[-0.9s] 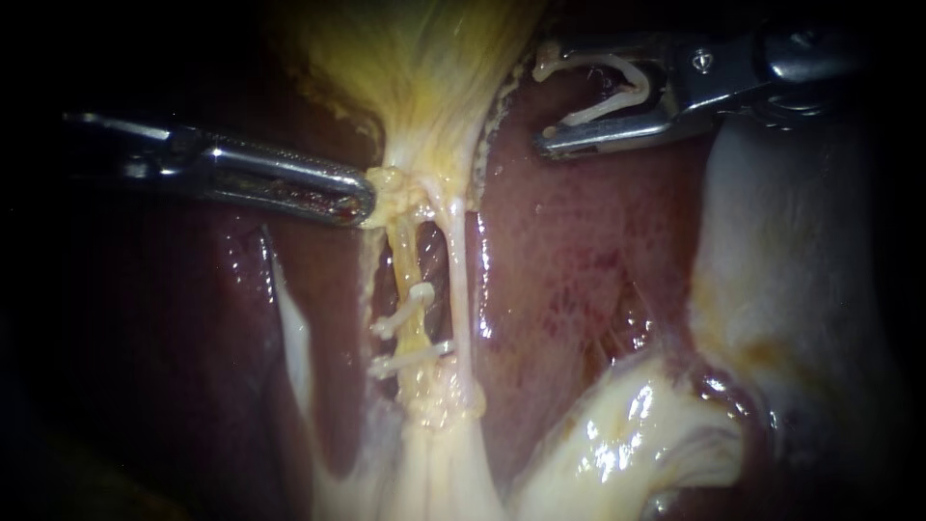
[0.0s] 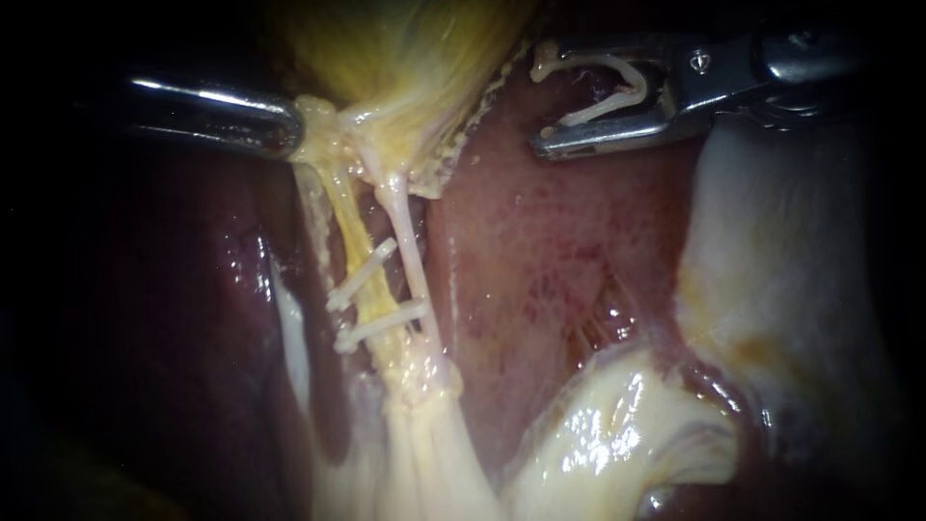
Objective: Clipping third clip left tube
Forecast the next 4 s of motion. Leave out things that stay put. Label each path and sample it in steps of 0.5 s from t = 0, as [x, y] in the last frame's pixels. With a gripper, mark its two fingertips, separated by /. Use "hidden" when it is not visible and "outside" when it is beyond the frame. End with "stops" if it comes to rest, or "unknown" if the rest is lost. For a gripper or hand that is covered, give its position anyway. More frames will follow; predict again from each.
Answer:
white surgical clip: [592, 87] [583, 91] [547, 135] [485, 194] [436, 230] [415, 242] [394, 232] [372, 222] [359, 216]
left gripper: [304, 122]/[297, 148] [304, 122]/[297, 148] [304, 122]/[297, 148] [308, 127]/[300, 153] [312, 134]/[304, 160] [315, 136]/[307, 162] [317, 138]/[310, 164] stops
right gripper: [538, 55]/[532, 145] [530, 59]/[522, 151] [491, 104]/[479, 192] [432, 165]/[419, 247] [387, 203]/[367, 281] [371, 217]/[350, 293] [347, 207]/[327, 279] [323, 198]/[304, 266] [308, 192]/[291, 258]

